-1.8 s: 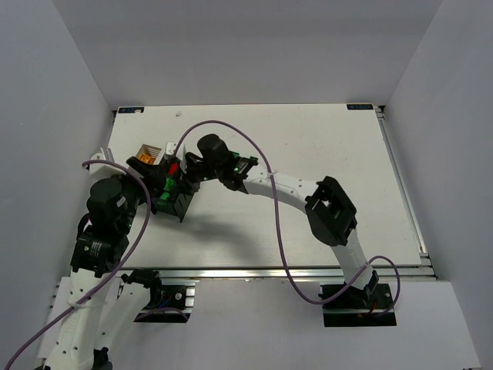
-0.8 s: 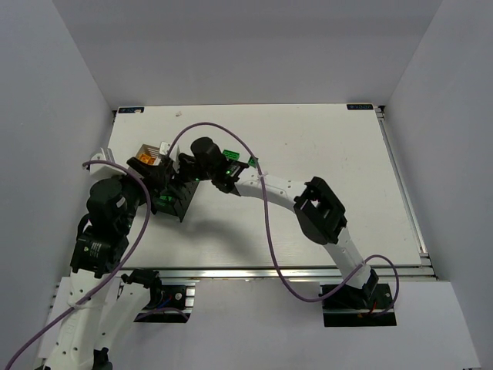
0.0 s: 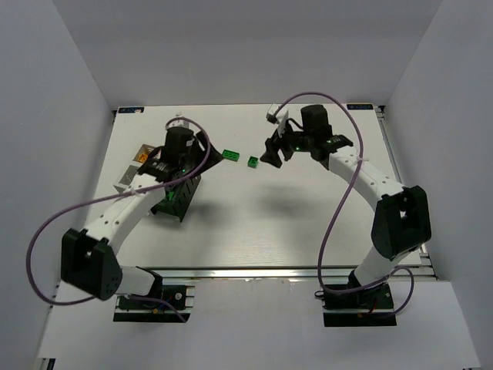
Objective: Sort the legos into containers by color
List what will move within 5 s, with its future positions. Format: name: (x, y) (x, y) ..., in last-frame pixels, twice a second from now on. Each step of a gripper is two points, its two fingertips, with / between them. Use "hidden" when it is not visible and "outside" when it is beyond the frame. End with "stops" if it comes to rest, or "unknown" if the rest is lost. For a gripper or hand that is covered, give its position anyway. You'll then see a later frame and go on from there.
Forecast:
robot's left gripper: (206, 165)/(220, 157) (205, 156)/(221, 146) (185, 172)/(200, 161) (182, 174)/(198, 163) (175, 174)/(191, 163) (158, 180)/(176, 167) (149, 187)/(167, 172) (149, 188)/(167, 174) (162, 179)/(178, 165) (200, 157)/(217, 143) (220, 154)/(234, 139)
robot's right gripper: (260, 159)/(269, 144) (257, 163)/(268, 148) (251, 166)/(259, 151) (251, 167)/(256, 157) (250, 167)/(253, 160) (199, 183)/(198, 174) (169, 187)/(170, 178) (162, 189)/(165, 176) (172, 182)/(177, 165) (270, 141)/(279, 128) (294, 166)/(301, 156)

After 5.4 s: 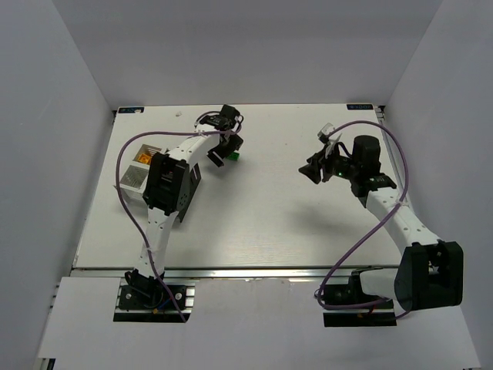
long green lego: (230, 155) (230, 155) (231, 155) (231, 161) (232, 174) (232, 179) (233, 175) hidden hidden hidden (169, 195)
robot's left gripper: (222, 163)/(235, 150) (221, 160)/(233, 147) (225, 158)/(232, 149) (226, 162)/(231, 156) (227, 175)/(236, 170) (226, 179)/(234, 175) (233, 177)/(241, 175) (188, 170)/(196, 166) (157, 178)/(165, 174) (151, 183)/(165, 175) (149, 177)/(172, 165)
robot's right gripper: (299, 168)/(307, 160) (301, 174)/(308, 166) (305, 174)/(313, 166) (305, 173)/(313, 165) (305, 174)/(312, 166) (305, 174)/(312, 167) (306, 172)/(310, 168) (298, 180)/(301, 176) (296, 182)/(299, 178) (295, 183)/(300, 176) (297, 184)/(312, 166)

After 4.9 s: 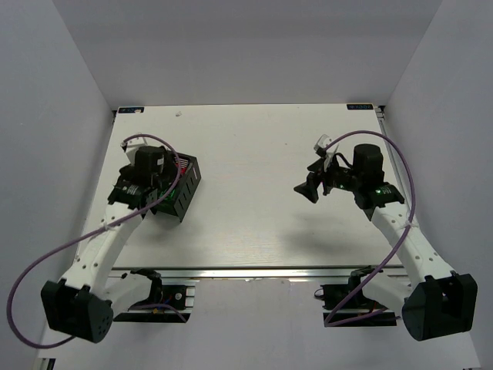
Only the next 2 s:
robot's left gripper: (148, 182)/(171, 170) (160, 173)/(182, 164) (163, 172)/(185, 166) (160, 172)/(182, 166) (156, 174)/(179, 168)
robot's right gripper: (294, 187)/(307, 168) (303, 167)/(323, 154) (311, 168)/(334, 159) stops

